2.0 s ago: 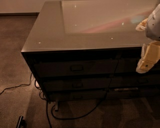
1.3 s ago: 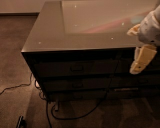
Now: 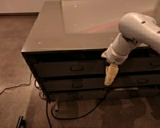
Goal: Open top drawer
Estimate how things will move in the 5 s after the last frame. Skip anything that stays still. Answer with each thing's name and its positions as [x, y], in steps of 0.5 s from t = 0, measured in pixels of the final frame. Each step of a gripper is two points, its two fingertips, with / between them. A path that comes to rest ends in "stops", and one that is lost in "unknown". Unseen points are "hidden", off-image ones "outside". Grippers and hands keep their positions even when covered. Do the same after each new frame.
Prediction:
grey top drawer: [76, 67] [76, 67] [76, 67] [76, 67] [76, 67] [76, 67] [76, 67] [76, 68] [77, 71] [77, 76] [77, 79]
green chip bag: hidden hidden hidden hidden hidden hidden hidden hidden hidden [78, 63] [78, 67]
robot gripper: [106, 84]/[102, 56] [99, 85]/[95, 57] [94, 85]/[90, 58] [92, 85]/[89, 59] [89, 82]/[86, 58] [90, 81]/[88, 58] [93, 81]/[92, 58] [92, 79]/[92, 66] [91, 78]/[90, 71] [91, 81]/[89, 77] [91, 85]/[90, 82]

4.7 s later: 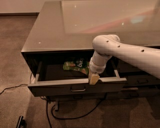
green chip bag: [78, 65] [78, 68] stops
robot gripper: [91, 84]/[90, 80] [91, 86]/[90, 83] [95, 94]/[92, 82] [100, 103]/[95, 79] [105, 113]/[98, 77] [100, 107]/[92, 74] [96, 100]/[86, 71] [92, 94]/[83, 70] [89, 88]/[83, 73] [86, 82]/[84, 76] [86, 81]/[84, 79]

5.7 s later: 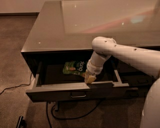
grey top drawer: [78, 81] [78, 83] [78, 85] [78, 85] [78, 86] [78, 86] [78, 86] [78, 91] [78, 93] stops
green chip bag: [78, 69] [78, 71] [78, 73] [78, 73] [78, 74] [78, 74] [78, 74] [79, 81] [79, 83] stops
robot gripper: [87, 84]/[86, 82] [88, 86]/[87, 84] [90, 88]/[88, 86] [91, 90]/[89, 88] [92, 93]/[90, 90] [92, 93]/[90, 90] [92, 93]/[90, 90] [96, 102]/[89, 80] [98, 104]/[89, 76] [97, 102]/[89, 77] [93, 94]/[88, 81]

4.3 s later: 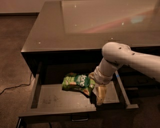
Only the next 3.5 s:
robot gripper: [98, 104]/[89, 76] [94, 96]/[88, 80] [90, 90]/[89, 87] [92, 92]/[90, 90] [93, 95]/[92, 93] [95, 97]/[93, 95] [96, 100]/[94, 98] [97, 106]/[93, 91]

